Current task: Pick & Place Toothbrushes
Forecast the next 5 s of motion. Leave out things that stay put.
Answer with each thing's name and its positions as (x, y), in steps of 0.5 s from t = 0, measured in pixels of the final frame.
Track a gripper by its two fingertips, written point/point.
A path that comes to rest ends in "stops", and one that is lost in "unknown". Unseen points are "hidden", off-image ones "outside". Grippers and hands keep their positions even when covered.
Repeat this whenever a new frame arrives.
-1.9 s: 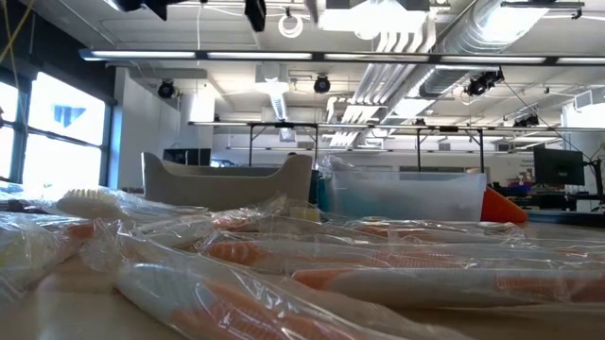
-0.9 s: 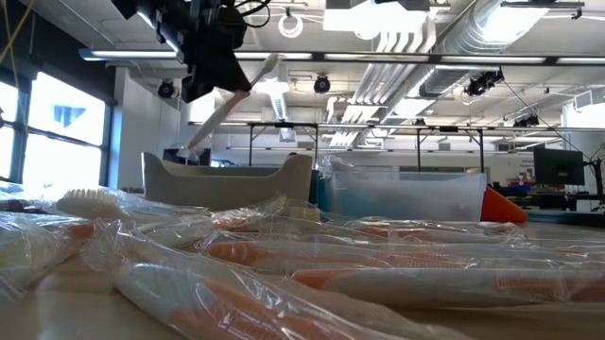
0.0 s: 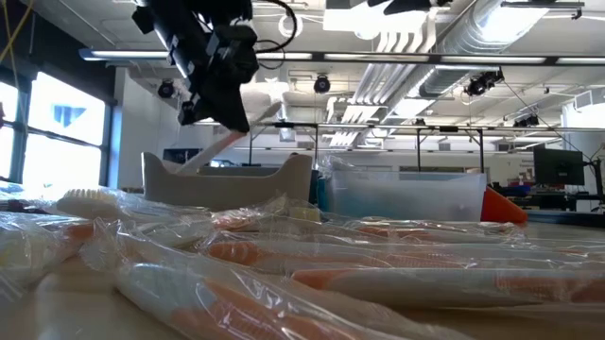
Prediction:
wrapped orange and white toothbrush: (228, 141) (230, 164) hidden hidden hidden hidden hidden hidden hidden hidden hidden
robot's left gripper: (244, 135)/(245, 134) (248, 165)/(249, 165) (260, 170)/(263, 167) (252, 174)/(262, 166) (255, 161)/(263, 153) (262, 119)/(262, 118) (252, 57)/(252, 57) (238, 8)/(238, 8) (240, 25)/(240, 25) (225, 15)/(225, 15) (187, 4)/(187, 4)
robot's right gripper: (371, 3)/(386, 12) (373, 13)/(389, 19) (375, 17)/(391, 23) (376, 19)/(392, 25) (376, 19)/(391, 24) (376, 18)/(391, 25) (370, 12)/(384, 23) (367, 1)/(378, 18) outside/(380, 18) outside/(380, 17) outside/(377, 12)

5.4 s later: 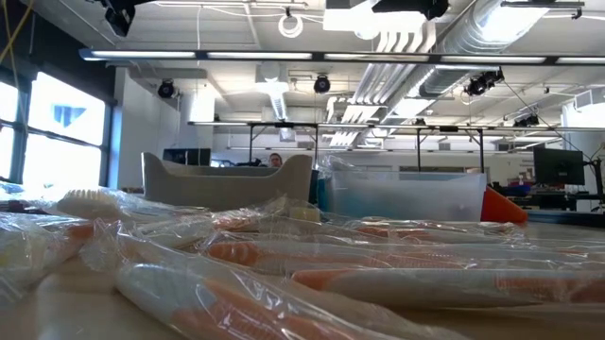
wrapped orange and white toothbrush: (405, 230) (405, 230) (405, 230) (405, 230) (405, 230) (405, 230) (405, 230) (405, 230) (405, 230) (408, 218) (408, 171)
robot's left gripper: outside (167, 8)/(167, 8) (167, 7)/(167, 7) (166, 11)/(166, 11) stops
robot's right gripper: outside/(375, 9) outside outside/(361, 15) (370, 61)/(378, 99) (387, 162)/(400, 185) (396, 214)/(412, 218) (398, 220)/(414, 222) (396, 255)/(414, 250) (406, 257)/(416, 253) (418, 254)/(419, 254) (417, 194)/(418, 194)

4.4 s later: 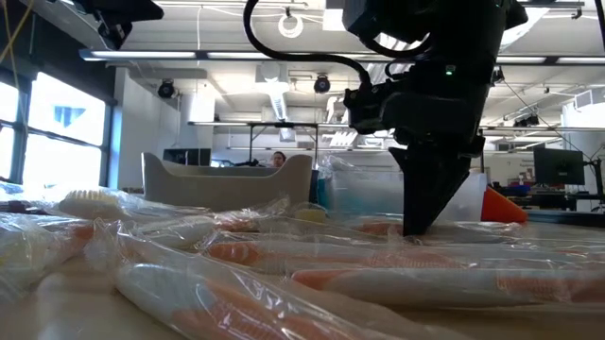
wrapped orange and white toothbrush: (408, 228) (408, 180) (393, 121) (368, 54) (349, 19) (338, 8) (333, 4) (331, 4) (329, 3) (327, 3) (320, 4)
robot's left gripper: (164, 15)/(164, 15) (165, 15)/(165, 15) (164, 14)/(164, 14) outside outside outside outside outside outside outside outside
robot's right gripper: (417, 257)/(420, 255) (422, 211)/(422, 212) (386, 102)/(386, 104) (365, 44)/(366, 45) (351, 28)/(352, 29) (332, 9)/(332, 10) outside outside outside outside outside

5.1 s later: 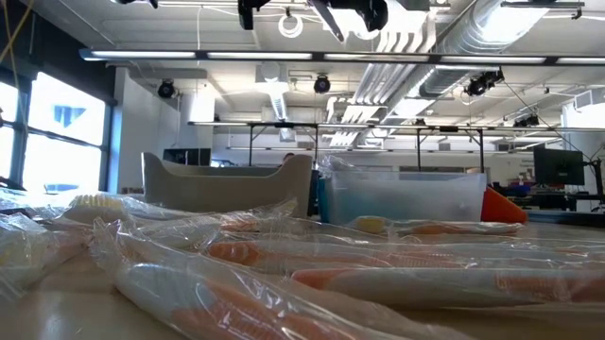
wrapped orange and white toothbrush: (319, 5) (319, 5) (319, 5) (320, 5) (320, 5) (282, 40) (235, 64) (233, 116) (241, 139) (244, 157) hidden
robot's left gripper: outside outside outside outside outside (290, 12)/(290, 11) (248, 55)/(249, 54) (256, 108)/(256, 108) (262, 130)/(262, 130) (267, 151)/(266, 151) (266, 157)/(265, 157)
robot's right gripper: outside outside outside outside/(312, 3) outside/(326, 5) outside outside outside stops

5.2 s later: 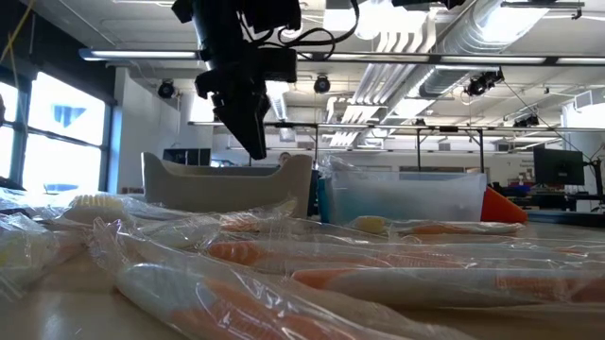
robot's left gripper: (262, 158)/(259, 159) (286, 124)/(285, 122) (305, 95)/(305, 94) (316, 72)/(316, 72) (300, 54)/(300, 54) (253, 19)/(253, 19) outside outside outside outside outside
robot's right gripper: outside/(394, 2) outside/(397, 6) outside/(397, 7) outside/(397, 6) outside/(403, 13) (402, 3)/(405, 17) (406, 6)/(409, 20) (405, 18)/(405, 26) (418, 53)/(418, 54) (453, 155)/(453, 155) (430, 195)/(431, 195)

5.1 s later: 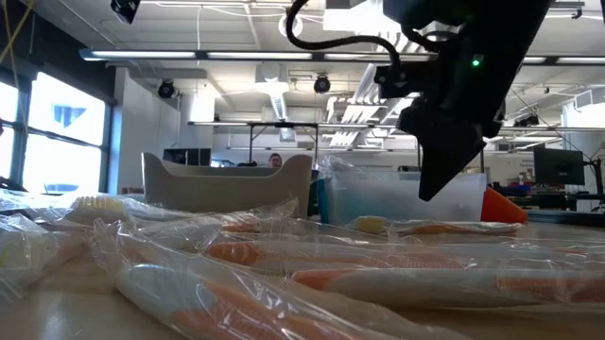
wrapped orange and white toothbrush: (438, 228) (447, 229) (463, 235) stops
robot's right gripper: (425, 195)/(425, 195) (434, 228)/(434, 228) (441, 219)/(441, 219) (412, 149)/(412, 150) (431, 99)/(431, 99) (428, 124)/(419, 138) (461, 190)/(447, 194) (482, 245)/(466, 240) (481, 253)/(468, 248) (476, 252)/(472, 250) (475, 249)/(474, 248)

